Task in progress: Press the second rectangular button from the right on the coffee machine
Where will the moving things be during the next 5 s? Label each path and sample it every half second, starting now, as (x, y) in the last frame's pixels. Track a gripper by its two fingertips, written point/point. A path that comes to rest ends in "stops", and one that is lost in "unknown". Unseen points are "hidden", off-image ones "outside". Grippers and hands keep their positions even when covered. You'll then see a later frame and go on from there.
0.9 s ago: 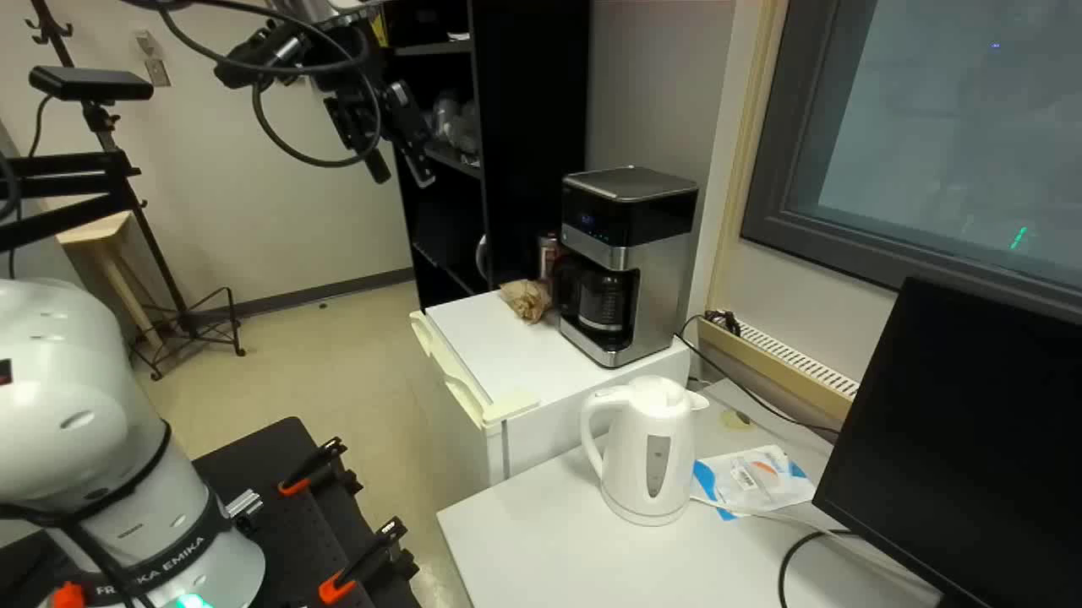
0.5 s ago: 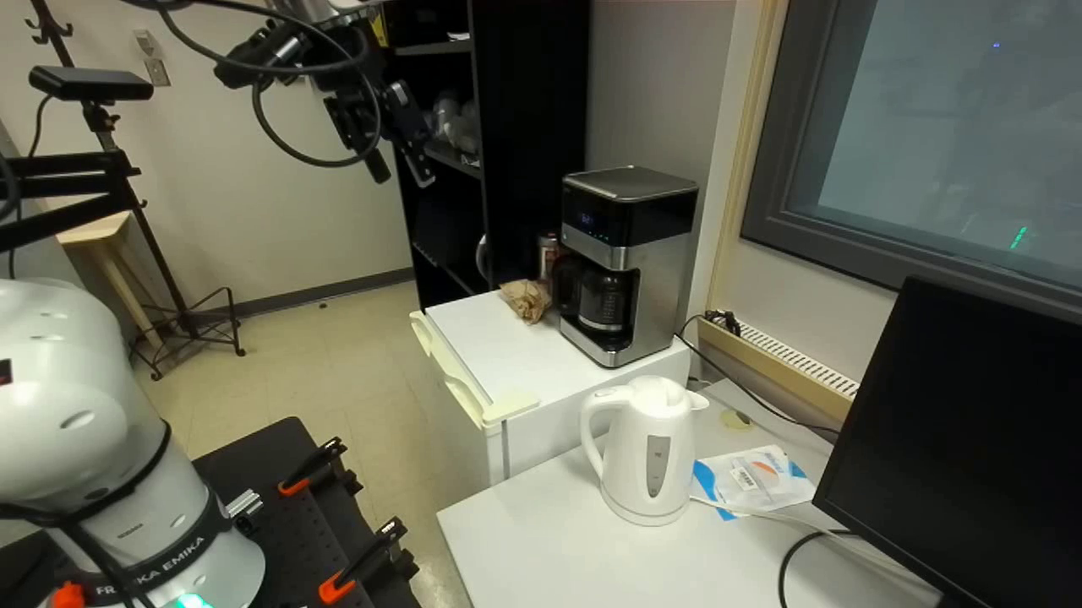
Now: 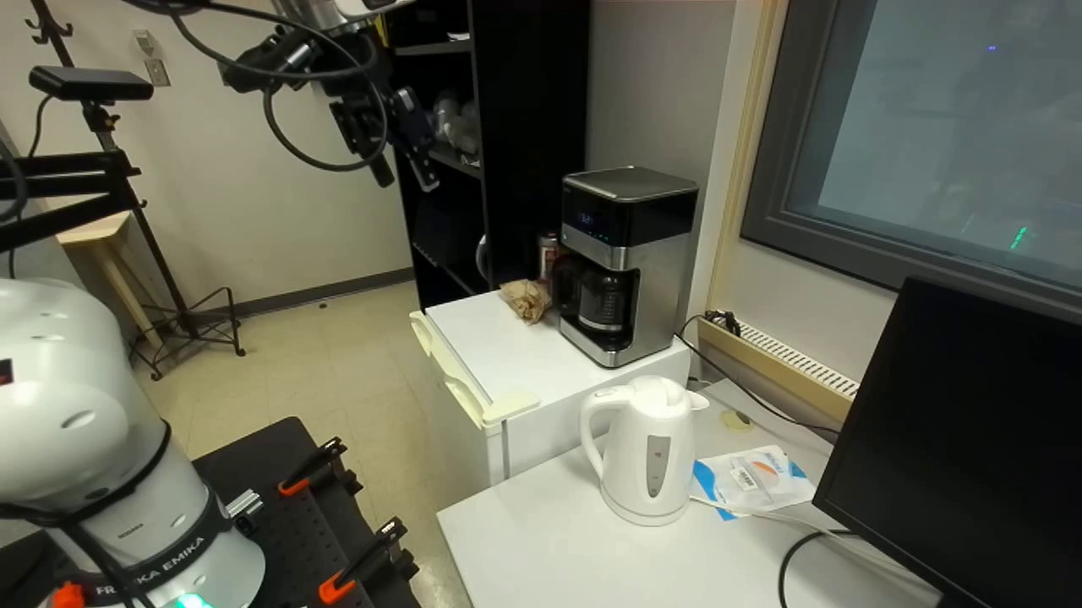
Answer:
gripper: (434, 187)/(394, 185) (466, 194)/(425, 192) (501, 207)/(462, 206) (529, 224)/(511, 222) (543, 234)/(543, 234) (566, 242)/(566, 242) (583, 244)/(582, 243) (590, 245)/(589, 245) (596, 251)/(596, 251) stops

